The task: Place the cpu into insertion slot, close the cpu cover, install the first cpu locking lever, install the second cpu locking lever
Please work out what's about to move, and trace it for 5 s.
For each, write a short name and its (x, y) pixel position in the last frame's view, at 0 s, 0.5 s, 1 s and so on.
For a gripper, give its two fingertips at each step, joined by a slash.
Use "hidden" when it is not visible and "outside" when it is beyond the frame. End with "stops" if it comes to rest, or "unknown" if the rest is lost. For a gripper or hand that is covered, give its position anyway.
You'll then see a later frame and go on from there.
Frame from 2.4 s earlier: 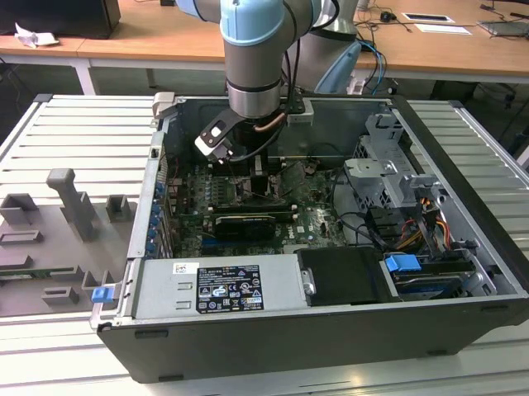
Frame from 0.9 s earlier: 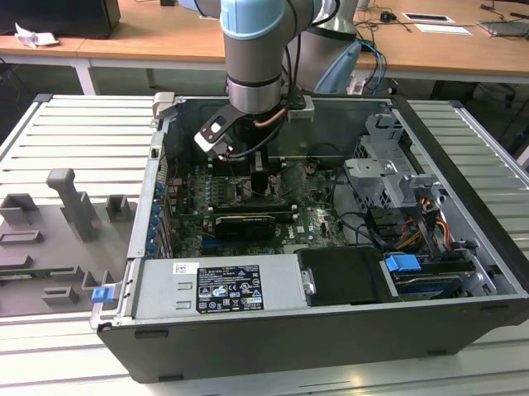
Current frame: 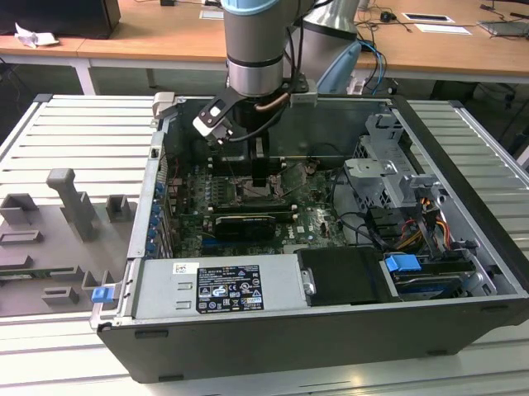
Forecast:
gripper: (260, 188)/(258, 168) (259, 181)/(259, 171) (259, 175)/(259, 174) (259, 172)/(259, 172) (264, 170)/(264, 170) (264, 170)/(264, 170) (264, 169)/(264, 168) (265, 167)/(265, 167) (271, 167)/(271, 166) (276, 167)/(276, 166) (280, 166)/(280, 166)

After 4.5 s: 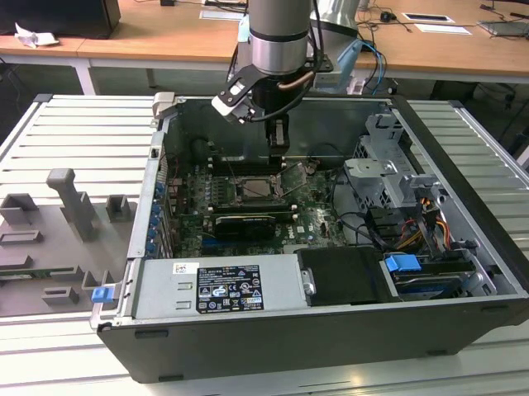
gripper: (276, 167)/(276, 166) (280, 166)/(280, 166) (280, 164)/(280, 164) (285, 164)/(285, 164) (288, 164)/(288, 164) (291, 164)/(291, 164) (293, 164)/(293, 163) (294, 164)/(294, 163) (296, 164)/(296, 163) (297, 164)/(297, 163) (301, 163)/(301, 163)

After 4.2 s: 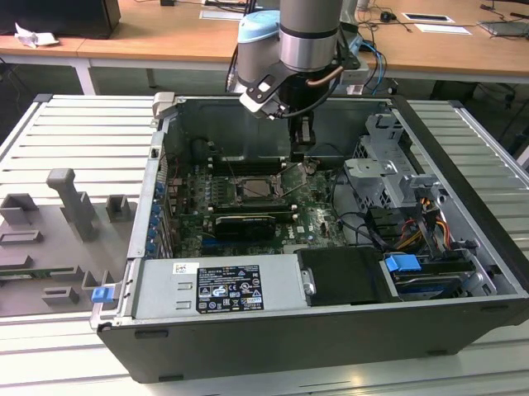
gripper: (296, 164)/(296, 163) (298, 164)/(298, 163) (302, 163)/(302, 163) (304, 164)/(304, 164) (304, 164)/(304, 164) (304, 164)/(304, 164) (307, 165)/(307, 165) (312, 168)/(312, 168) (316, 169)/(316, 169) (318, 169)/(318, 169) (322, 170)/(321, 170)

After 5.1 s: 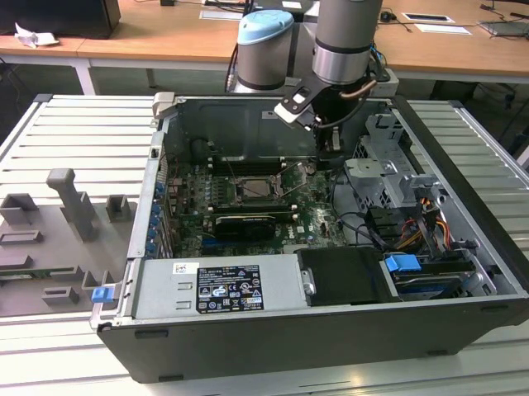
metal CPU socket cover: (290, 179) (290, 179) (290, 179) (290, 179) (290, 179) (290, 179) (289, 178) (286, 177) (284, 176) (281, 176) (277, 175)
gripper: (322, 170)/(322, 170) (325, 170)/(325, 170) (328, 171)/(328, 171) (327, 173)/(327, 173) (321, 174)/(321, 174) (315, 175)/(315, 174) (310, 174)/(310, 174) (304, 175)/(304, 174) (302, 175)/(302, 174) (298, 175)/(297, 174) (290, 175)/(290, 175)

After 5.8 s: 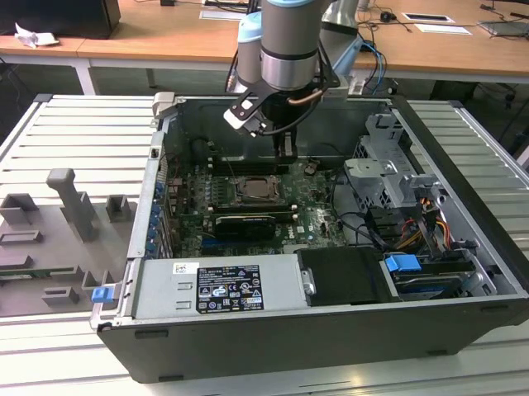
gripper: (282, 175)/(282, 175) (276, 176)/(276, 175) (274, 177)/(274, 176) (269, 177)/(269, 177) (264, 177)/(264, 177) (259, 177)/(259, 177) stops

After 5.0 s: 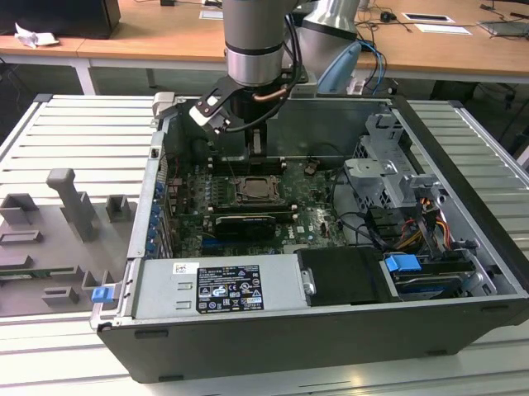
gripper: (256, 174)/(256, 174) (256, 172)/(256, 172) (256, 170)/(256, 170) (256, 169)/(256, 168) (256, 168)/(256, 168) (257, 165)/(257, 165) (257, 160)/(257, 160) (257, 155)/(257, 155) (258, 150)/(258, 150) stops

